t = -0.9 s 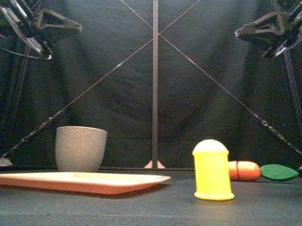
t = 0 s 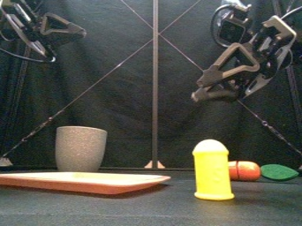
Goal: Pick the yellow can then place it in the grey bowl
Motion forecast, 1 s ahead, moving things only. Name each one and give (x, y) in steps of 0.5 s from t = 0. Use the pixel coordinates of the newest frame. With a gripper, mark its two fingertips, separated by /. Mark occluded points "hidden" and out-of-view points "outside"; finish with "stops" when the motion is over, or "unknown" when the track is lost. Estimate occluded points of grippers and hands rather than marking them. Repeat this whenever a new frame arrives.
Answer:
right gripper: (198, 84)/(193, 97) (178, 92)/(170, 125) (195, 155)/(181, 172)

